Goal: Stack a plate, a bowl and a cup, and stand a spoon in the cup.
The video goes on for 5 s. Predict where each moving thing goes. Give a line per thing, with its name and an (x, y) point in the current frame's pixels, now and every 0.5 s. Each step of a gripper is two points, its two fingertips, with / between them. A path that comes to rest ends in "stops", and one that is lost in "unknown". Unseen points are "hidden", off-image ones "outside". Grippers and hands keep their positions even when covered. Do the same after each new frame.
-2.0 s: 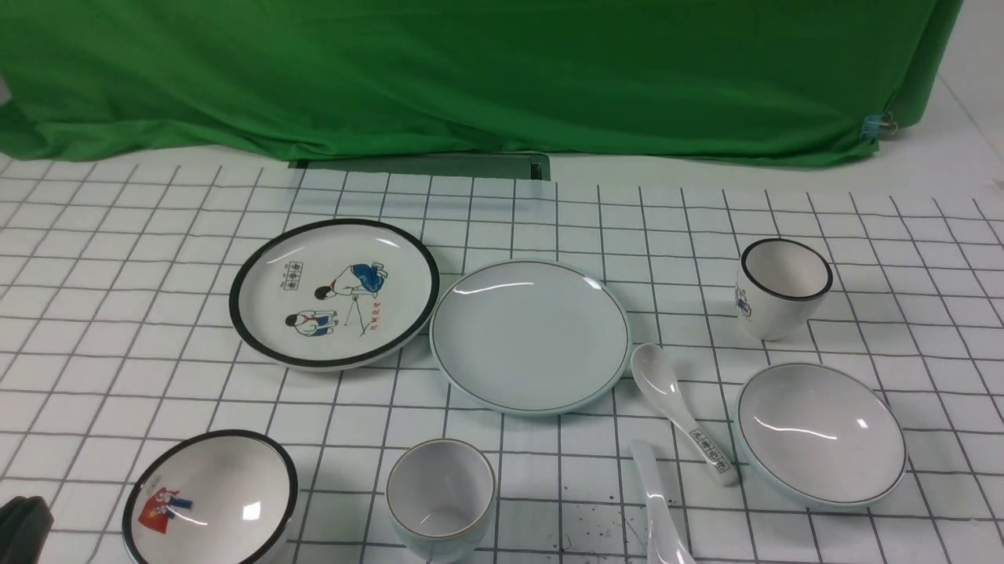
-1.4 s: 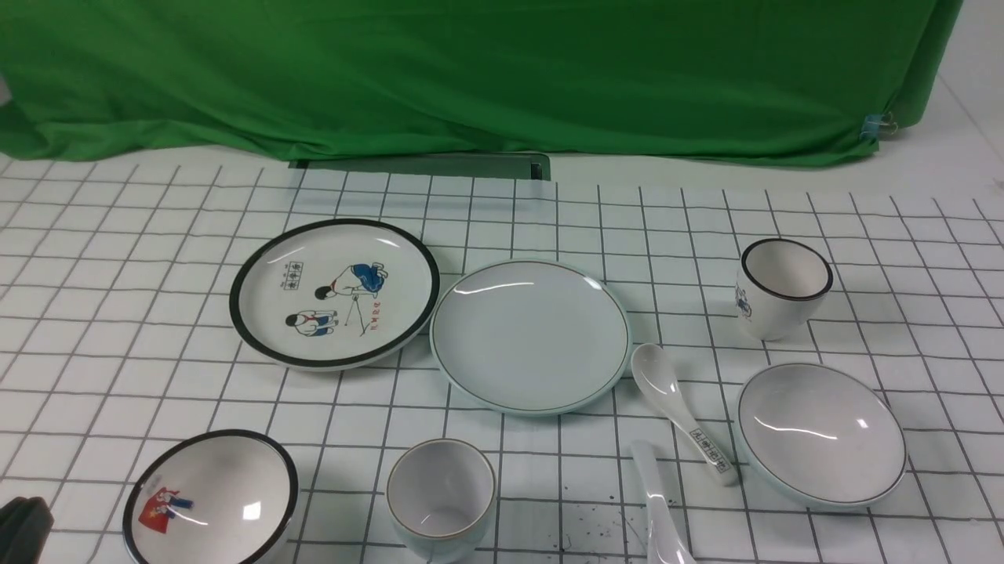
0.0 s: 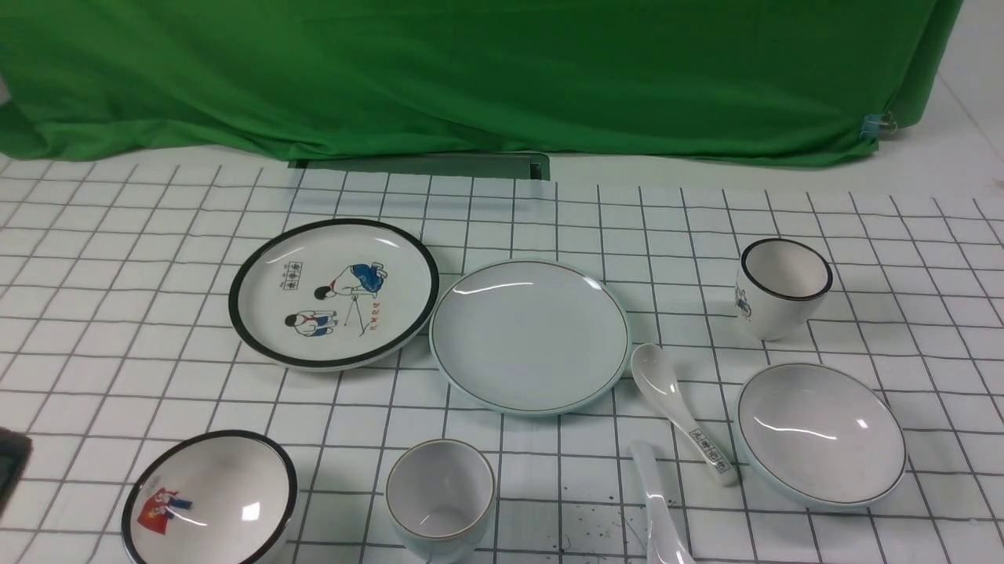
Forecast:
pale blue bowl: (820, 436) (820, 436) (820, 436) (820, 436) (815, 430) (740, 387) (576, 302) (526, 310) stops
pale blue cup: (441, 500) (441, 500) (441, 500) (441, 500) (441, 500) (441, 500) (441, 500) (441, 500) (441, 500) (436, 499) (438, 447)
robot's left gripper: (9, 446)/(9, 445) (66, 332)/(68, 332) (264, 405)/(265, 406) (343, 431)/(344, 432) (352, 387)/(353, 388) (337, 378)/(338, 380) (263, 333)/(265, 334) (270, 313)/(271, 314) (275, 309)/(294, 322) (360, 440)/(409, 478) (401, 426)/(404, 429)
robot's right gripper: outside outside (938, 392)/(939, 392) (919, 433)/(934, 429) (855, 442)/(889, 435) (779, 305)/(786, 302) (604, 251)/(611, 249) (579, 289)/(591, 286) (605, 264)/(638, 251) (742, 192)/(778, 167) (773, 230)/(798, 211)

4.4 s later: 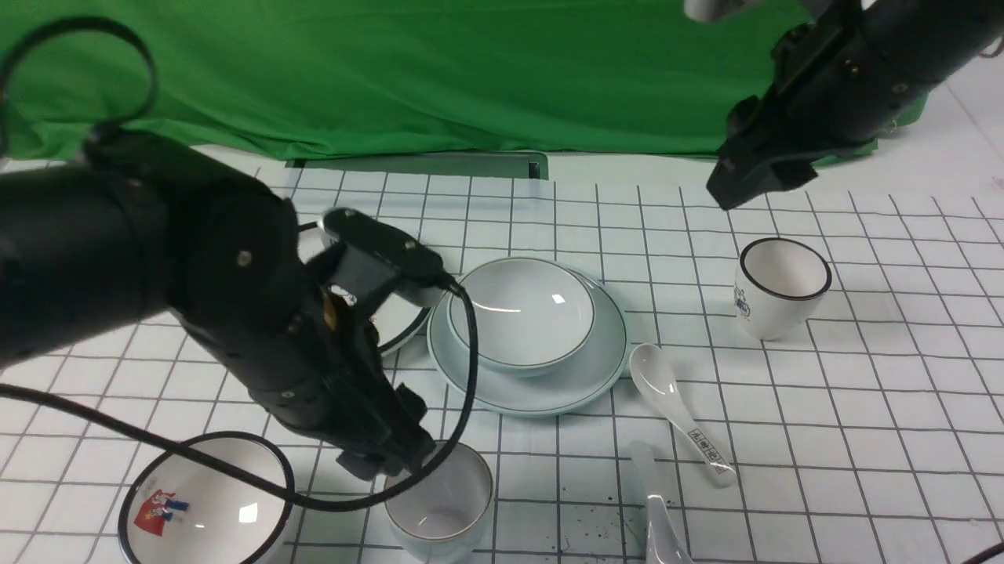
pale blue cup: (441, 500) (417, 493) (519, 262) (518, 302) (523, 299) stops
plain pale ceramic spoon: (660, 515) (660, 515) (660, 515) (660, 515) (660, 515) (660, 515) (660, 515) (660, 495) (645, 391) (573, 283) (526, 221)
robot's left gripper: (348, 416)/(402, 457) (392, 470)/(395, 473) (488, 242)/(491, 245) (494, 285)/(498, 288) (461, 121)/(503, 144) (307, 176)/(308, 176) (236, 435)/(236, 435) (226, 454)/(226, 455) (205, 455)/(206, 455) (122, 475)/(122, 475) (113, 472)/(114, 473)
robot's right gripper: (718, 193)/(754, 171) (770, 220)/(798, 200) (779, 244)/(803, 226) (786, 251)/(809, 232) (784, 255)/(808, 238) (684, 477)/(704, 452) (611, 475)/(658, 448) (613, 475)/(640, 463) (575, 250)/(596, 241) (503, 80)/(525, 74) (508, 169)/(528, 162)

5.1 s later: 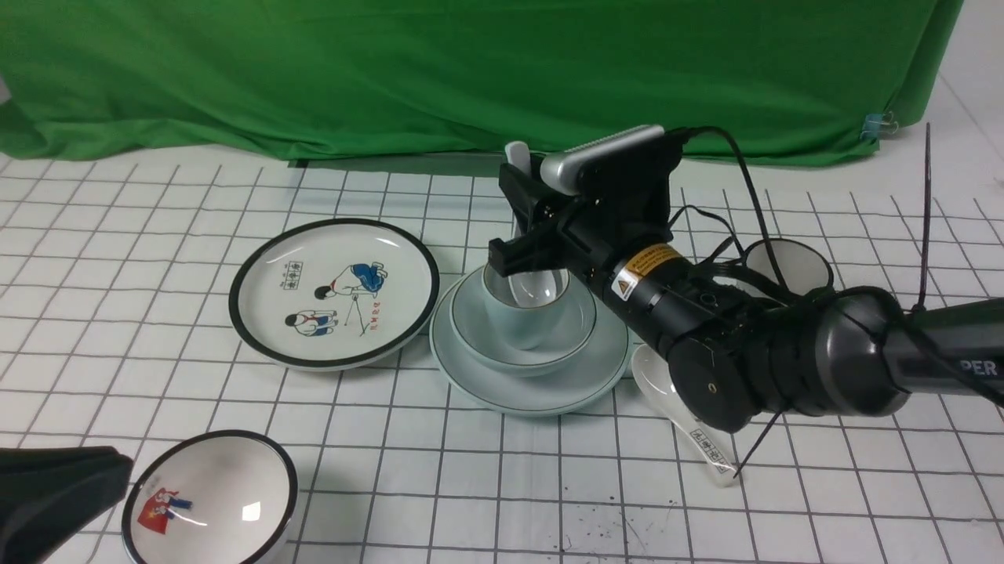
plain pale ceramic spoon: (527, 227) (516, 242) (508, 252) stops
robot's left gripper: (113, 472)/(114, 473) (113, 472)/(114, 473) (112, 472)/(114, 473) (112, 472)/(114, 473) (112, 472)/(114, 473) (112, 472)/(114, 473) (112, 472)/(113, 473) (112, 472)/(113, 473) (119, 454)/(120, 455) outside (12, 511)/(14, 511)
robot's right gripper: (506, 174)/(529, 166) (553, 98)/(567, 92) (851, 135)/(854, 133) outside outside outside outside outside outside outside outside

